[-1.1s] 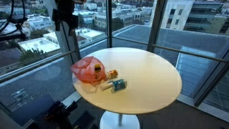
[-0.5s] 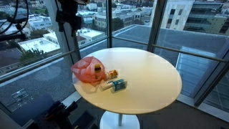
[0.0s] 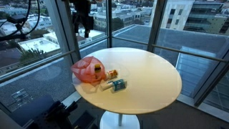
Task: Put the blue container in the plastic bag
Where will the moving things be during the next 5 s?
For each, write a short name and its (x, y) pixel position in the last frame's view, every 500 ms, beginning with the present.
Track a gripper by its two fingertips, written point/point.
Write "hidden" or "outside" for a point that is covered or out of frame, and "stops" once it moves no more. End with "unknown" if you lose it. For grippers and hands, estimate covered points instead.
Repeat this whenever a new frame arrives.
gripper: (86, 38)/(77, 34) (101, 46)/(94, 42) (112, 56)/(106, 50) (113, 58)/(107, 52) (113, 58)/(107, 52) (114, 61)/(108, 56) (119, 71)/(114, 64) (123, 79)/(118, 72) (123, 84)/(118, 77) (123, 88)/(118, 80) (122, 86)/(120, 83)

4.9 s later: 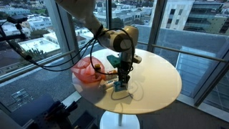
blue container: (121, 86) (120, 76) (111, 62) (101, 61) (91, 60) (87, 61) (90, 62) (94, 62) (93, 70) stops
gripper: (122, 87)/(120, 83) (121, 77)/(119, 74) (113, 62)/(110, 60) (102, 58)/(99, 56) (91, 59)/(88, 57) (89, 62)/(85, 60) (92, 63)/(88, 61) (97, 61)/(93, 60) (103, 62)/(96, 60) (105, 59)/(97, 57) (109, 55)/(101, 53)

